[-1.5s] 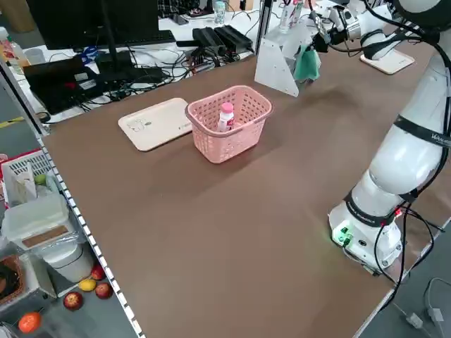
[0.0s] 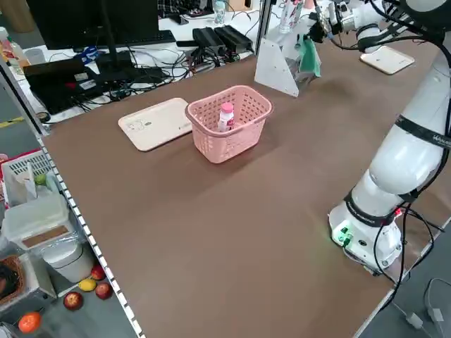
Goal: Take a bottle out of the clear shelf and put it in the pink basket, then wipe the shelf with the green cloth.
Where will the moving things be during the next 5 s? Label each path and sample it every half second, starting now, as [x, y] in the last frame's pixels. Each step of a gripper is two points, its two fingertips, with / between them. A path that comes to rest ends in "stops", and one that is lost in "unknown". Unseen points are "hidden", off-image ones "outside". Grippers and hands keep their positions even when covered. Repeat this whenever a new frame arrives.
green cloth: [309, 57] [309, 56] [307, 58] [303, 61] [302, 58] [306, 53] [316, 42] [326, 32] [347, 28] [368, 25] [390, 22]
robot gripper: [307, 39]/[304, 37] [307, 39]/[304, 37] [305, 41]/[302, 38] [302, 43]/[298, 40] [300, 41]/[297, 38] [304, 36]/[301, 33] [317, 27]/[314, 24] [329, 18]/[326, 14] [349, 13]/[346, 10] [369, 8]/[366, 6] [389, 4]/[385, 1]

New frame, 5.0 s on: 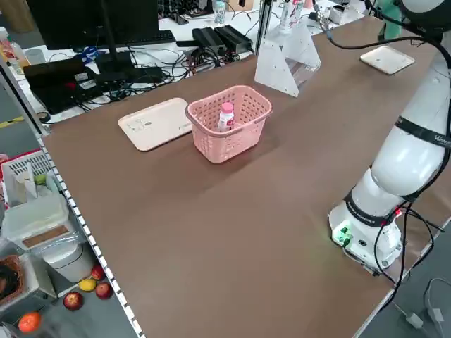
green cloth: [390, 22] [395, 32] [398, 40] [399, 45] [399, 47] [399, 49] stops
robot gripper: [389, 4]/[385, 1] [395, 12]/[391, 10] [399, 21]/[395, 18] [401, 28]/[396, 25] [401, 31]/[397, 29] [402, 35]/[398, 33] [404, 37]/[397, 34] [407, 37]/[394, 32] [407, 35]/[393, 29] stops

